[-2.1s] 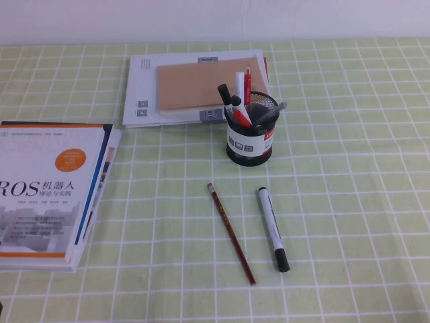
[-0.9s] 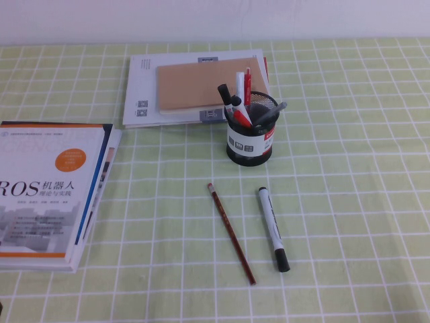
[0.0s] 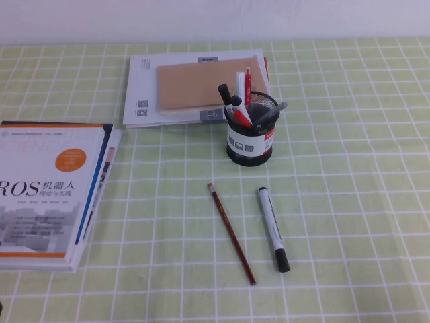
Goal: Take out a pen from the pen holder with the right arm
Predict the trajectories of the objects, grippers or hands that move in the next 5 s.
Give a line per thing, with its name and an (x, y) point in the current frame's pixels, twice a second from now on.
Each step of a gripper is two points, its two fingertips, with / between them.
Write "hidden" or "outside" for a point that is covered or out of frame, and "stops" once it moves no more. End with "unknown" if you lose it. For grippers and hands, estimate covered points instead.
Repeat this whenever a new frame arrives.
black robot gripper: outside outside (374, 191)/(377, 183) (307, 147)/(317, 138) (284, 115)/(316, 110) (273, 122)/(304, 116) (265, 103)/(295, 98) (271, 88)/(300, 87) (272, 97)/(298, 96) (270, 97)/(289, 96) (274, 97)/(285, 96)

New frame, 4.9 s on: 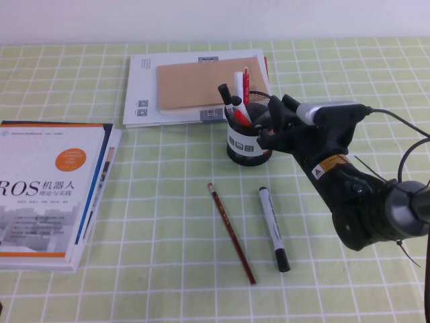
gray pen: (259, 122) (259, 120) (255, 87) (292, 90) (346, 183) (292, 247) (267, 236) (258, 230) (251, 236) stops
white marker with black cap: (274, 229) (274, 229) (274, 229) (274, 229) (274, 229) (274, 229) (274, 229) (275, 229) (281, 229) (293, 227) (286, 228)
black robot gripper: (274, 97)/(286, 96) (274, 96)/(284, 96) (277, 52)/(288, 50) (305, 40)/(318, 34) (329, 129)/(345, 126) (263, 186)/(277, 196) (237, 183)/(249, 192) (226, 181)/(237, 191) (215, 181)/(230, 193) (268, 178)/(277, 190) (400, 244)/(406, 258)

